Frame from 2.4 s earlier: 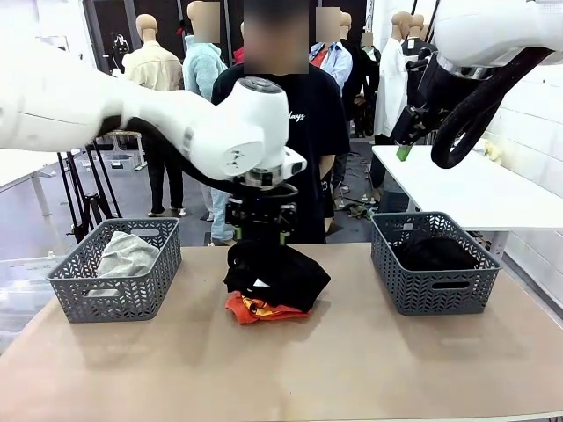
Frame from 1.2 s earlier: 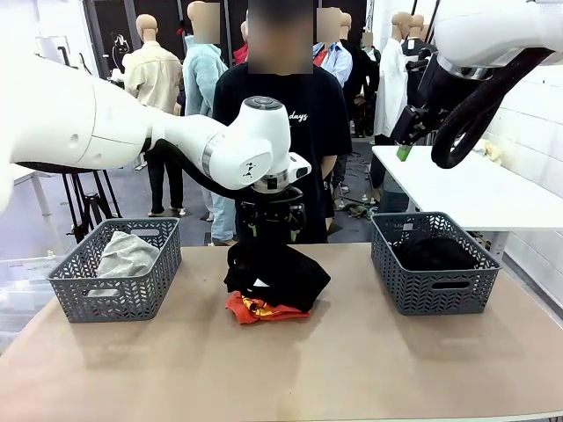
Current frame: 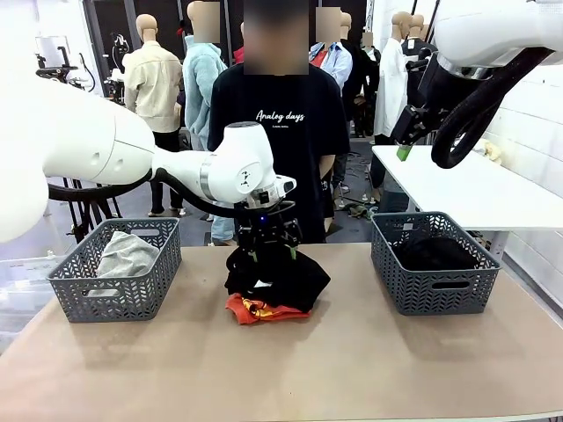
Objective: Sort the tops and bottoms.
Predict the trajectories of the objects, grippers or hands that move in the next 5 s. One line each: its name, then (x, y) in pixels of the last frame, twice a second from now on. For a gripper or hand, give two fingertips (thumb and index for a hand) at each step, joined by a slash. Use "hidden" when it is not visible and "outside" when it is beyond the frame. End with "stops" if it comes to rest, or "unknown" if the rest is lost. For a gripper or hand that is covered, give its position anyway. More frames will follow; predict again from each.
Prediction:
black shorts: (277, 277) (277, 278) (277, 278) (278, 278) (277, 278) (276, 278) (273, 265) (268, 243) (266, 234) (256, 218) (233, 185)
robot's left gripper: (293, 258)/(259, 262) (296, 262)/(262, 267) (303, 267)/(269, 270) (295, 272)/(273, 273) (287, 274)/(280, 274) (282, 273)/(280, 273) (278, 251)/(276, 251) (259, 192)/(258, 192) (259, 189)/(257, 189) (231, 126)/(230, 126) (229, 111)/(227, 110)

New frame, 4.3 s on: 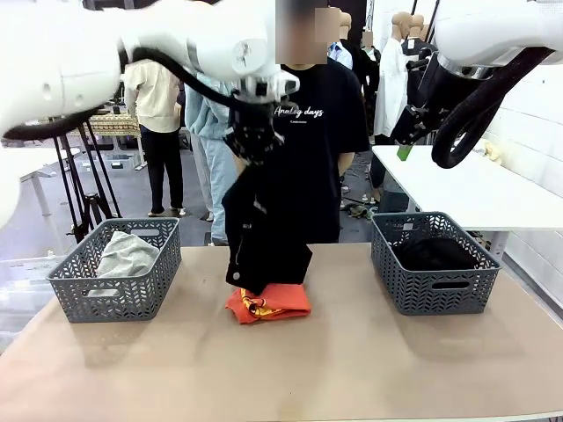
black shorts: (266, 231) (242, 198) (234, 184) (234, 184) (234, 185) (234, 185) (234, 185) (234, 185) (234, 185) (234, 185) (240, 185)
hand on the right: outside outside outside outside outside (393, 205)/(405, 209) (392, 177)/(411, 188) (388, 174)/(408, 189) (388, 174)/(408, 191) (390, 174)/(409, 191) (393, 175)/(410, 191)
robot's left gripper: (251, 167)/(249, 167) (230, 110)/(228, 109) stops
robot's right gripper: (442, 152)/(402, 158) (442, 152)/(402, 158) (442, 152)/(402, 158) (442, 152)/(402, 158) (442, 152)/(402, 158) (442, 152)/(402, 158) (442, 152)/(402, 158) (442, 152)/(402, 158) (442, 152)/(402, 158) (454, 136)/(413, 142) (527, 100)/(483, 97)

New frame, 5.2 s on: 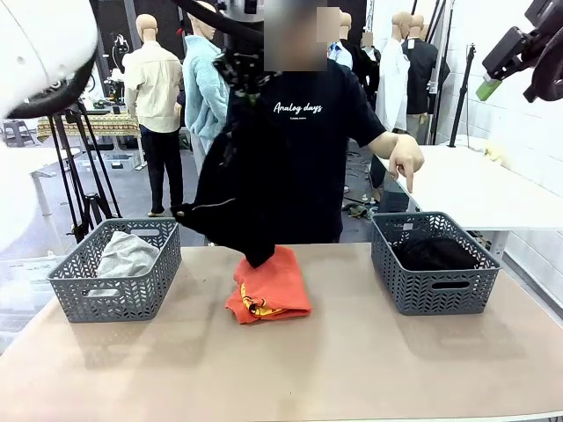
black shorts: (244, 185) (314, 171) (303, 173) (367, 146) (416, 130) (413, 178) (413, 153) (423, 163) (429, 175) (430, 191) (433, 210)
robot's left gripper: (252, 106)/(250, 105) (317, 89)/(315, 89) (313, 97)/(311, 97) (384, 65)/(382, 66) (409, 53)/(407, 55) (443, 111)/(441, 112) (431, 67)/(429, 68) (445, 67)/(444, 68) (442, 108)/(440, 110) (446, 129)/(444, 130) (460, 159)/(459, 160)

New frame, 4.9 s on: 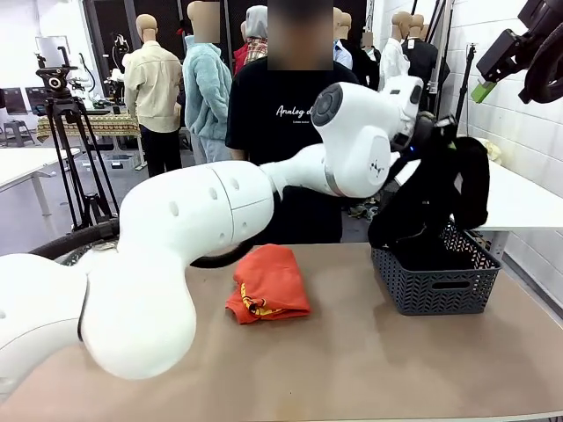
black shorts: (430, 203) (442, 236) (433, 236) (429, 236) stops
robot's left gripper: (453, 145)/(451, 146) (455, 216)/(453, 217) (428, 216)/(427, 217) (403, 216)/(401, 216) (414, 223)/(410, 224) (424, 205)/(401, 208) (430, 192)/(392, 200) stops

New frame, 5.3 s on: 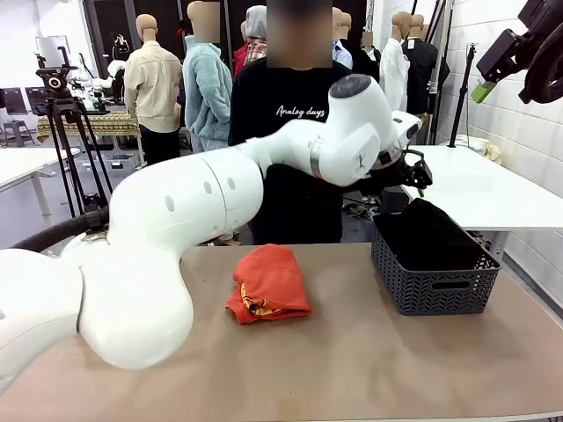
robot's left gripper: (424, 192)/(386, 199) (397, 182)/(357, 185) (389, 171)/(348, 177) (392, 185)/(351, 188) (324, 175)/(283, 172) (313, 176)/(271, 171) (285, 172)/(241, 168) (298, 151)/(253, 153) (245, 155)/(196, 150) (248, 142)/(199, 139) (238, 119)/(190, 120)

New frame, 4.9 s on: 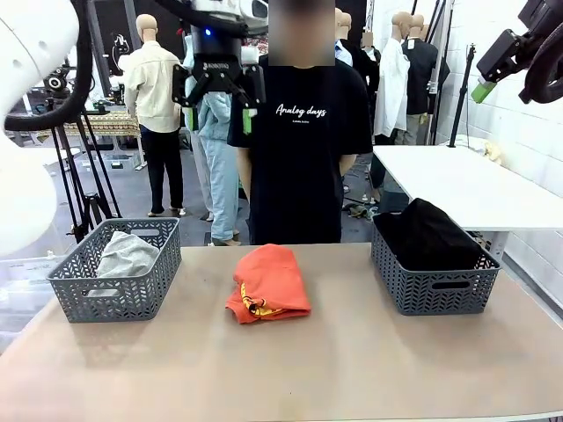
robot's left gripper: (245, 131)/(196, 130) (194, 85)/(144, 89) (158, 145)/(106, 145) (144, 179)/(91, 179) (171, 158)/(124, 159) (139, 168)/(96, 168) (129, 163)/(83, 164) stops
robot's right gripper: (520, 102)/(475, 100) (520, 102)/(475, 100) (520, 102)/(475, 100) (520, 102)/(475, 100) (474, 126)/(437, 125) (382, 168)/(356, 170) (377, 172)/(352, 174) (327, 214)/(301, 220) (293, 239)/(266, 246) (292, 237)/(264, 245) (279, 247)/(249, 262)

